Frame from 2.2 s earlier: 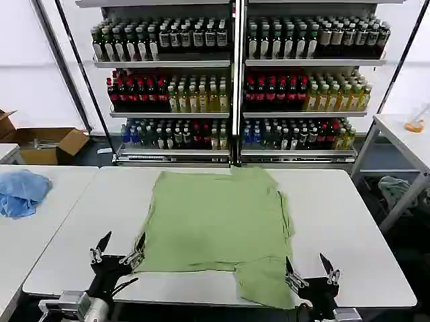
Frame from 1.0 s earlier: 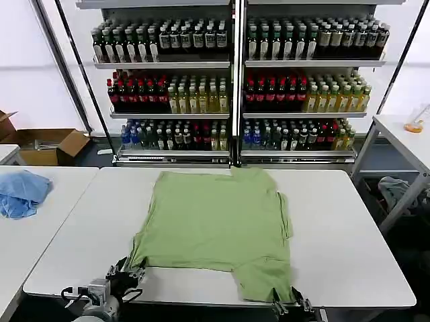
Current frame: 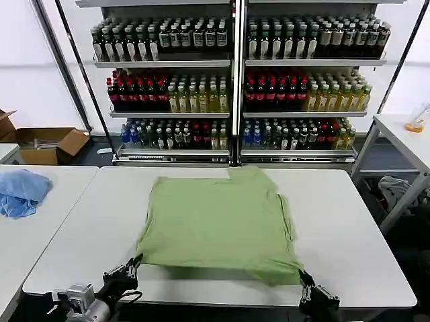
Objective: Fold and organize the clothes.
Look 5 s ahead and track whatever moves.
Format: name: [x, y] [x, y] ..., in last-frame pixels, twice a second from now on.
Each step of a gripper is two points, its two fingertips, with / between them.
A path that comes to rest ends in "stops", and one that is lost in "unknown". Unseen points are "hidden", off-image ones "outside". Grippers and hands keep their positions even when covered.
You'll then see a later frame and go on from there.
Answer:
green shirt: [220, 225] [219, 219] [218, 213] [218, 207] [218, 208] [218, 208] [218, 209] [218, 209] [219, 213] [223, 227] [225, 245]
robot's left gripper: [141, 249]/[142, 249] [140, 233]/[141, 234] [145, 225]/[146, 225] [147, 219]/[155, 220] [139, 216]/[161, 219] [137, 228]/[159, 229] [145, 232]/[146, 232] [145, 233]/[146, 233] [144, 235]/[144, 235] [142, 250]/[142, 250] [125, 267]/[150, 270]
robot's right gripper: [305, 263]/[305, 263] [302, 231]/[302, 231] [288, 218]/[288, 218] [284, 212]/[284, 212] [273, 217]/[295, 212] [286, 230]/[309, 226] [291, 234]/[294, 233] [285, 239]/[285, 239] [288, 245]/[288, 245] [301, 262]/[301, 262] [294, 284]/[320, 277]

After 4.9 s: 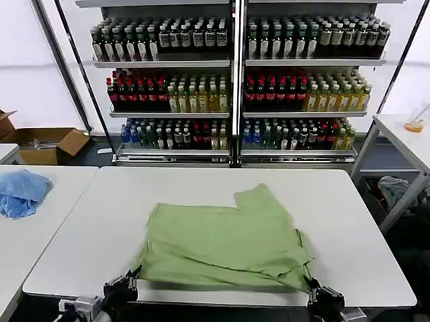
green shirt: [226, 243] [224, 249] [223, 250] [223, 250] [223, 250] [223, 250] [223, 250] [224, 248] [224, 249] [224, 256] [223, 262]
robot's left gripper: [127, 266]/[151, 269] [115, 252]/[141, 256] [115, 226]/[139, 227] [134, 211]/[155, 210] [146, 205]/[166, 205] [160, 207]/[161, 207] [160, 207]/[161, 207] [158, 200]/[159, 200] [155, 203]/[156, 203] [156, 220]/[156, 220] [146, 231]/[166, 234]
robot's right gripper: [294, 284]/[320, 277] [300, 264]/[327, 257] [288, 227]/[312, 223] [268, 199]/[288, 197] [257, 189]/[276, 187] [263, 193]/[263, 193] [262, 193]/[262, 193] [265, 184]/[265, 184] [276, 189]/[276, 189] [288, 214]/[288, 214] [279, 235]/[300, 234]

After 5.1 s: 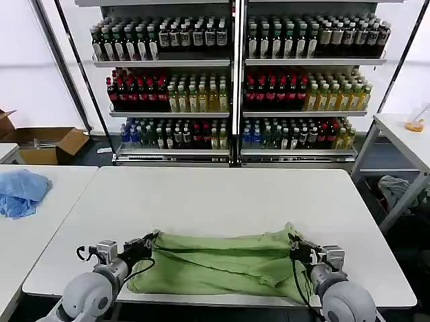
green shirt: [223, 264] [223, 265] [224, 265] [224, 264] [186, 259] [157, 253] [159, 249] [171, 249] stops
robot's left gripper: [146, 231]/[167, 234] [144, 231]/[166, 232] [153, 244]/[154, 244] [151, 250]/[151, 250] [124, 240]/[125, 240] [66, 214]/[67, 213] [125, 204]/[125, 203] [167, 215]/[168, 215] [182, 226]/[195, 217] [146, 219]/[162, 211] [126, 232]/[144, 225]
robot's right gripper: [278, 237]/[301, 236] [281, 239]/[304, 237] [288, 245]/[312, 244] [290, 244]/[315, 243] [293, 241]/[318, 240] [292, 239]/[317, 238] [294, 239]/[320, 238] [294, 238]/[319, 237] [293, 239]/[318, 238] stops

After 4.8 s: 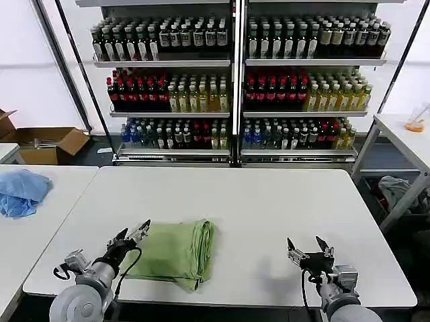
green shirt: [170, 252] [171, 251] [173, 251] [173, 250] [126, 236] [134, 237] [142, 237] [162, 237] [186, 235] stops
robot's left gripper: [128, 227]/[147, 220] [131, 239]/[148, 233] [142, 234]/[142, 233] [138, 232]/[138, 231] [90, 210]/[91, 209] [92, 193]/[92, 193] [167, 219]/[168, 219] [208, 211]/[229, 216] [197, 199]/[218, 201] [129, 201]/[152, 198] [109, 208]/[133, 204]
robot's right gripper: [289, 239]/[314, 238] [293, 239]/[317, 238] [295, 240]/[319, 239] [296, 240]/[321, 239] [296, 237]/[321, 236] [295, 236]/[320, 235] [297, 237]/[322, 236] [299, 234]/[324, 233] [283, 229]/[307, 228] [235, 218]/[255, 220] [216, 224]/[216, 224]

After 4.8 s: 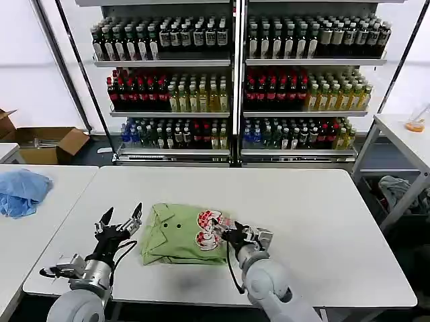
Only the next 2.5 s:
green shirt: [186, 235] [192, 233] [198, 231] [223, 226] [228, 225] [228, 225]
robot's left gripper: [114, 207]/[138, 203] [106, 210]/[130, 206] [105, 210]/[129, 205] [109, 209]/[133, 205] [117, 208]/[143, 207] [123, 208]/[149, 210]
robot's right gripper: [216, 220]/[228, 221] [217, 226]/[217, 226] [230, 219]/[230, 219] [251, 215]/[271, 216] [278, 203]/[301, 201] [294, 216]/[319, 214]

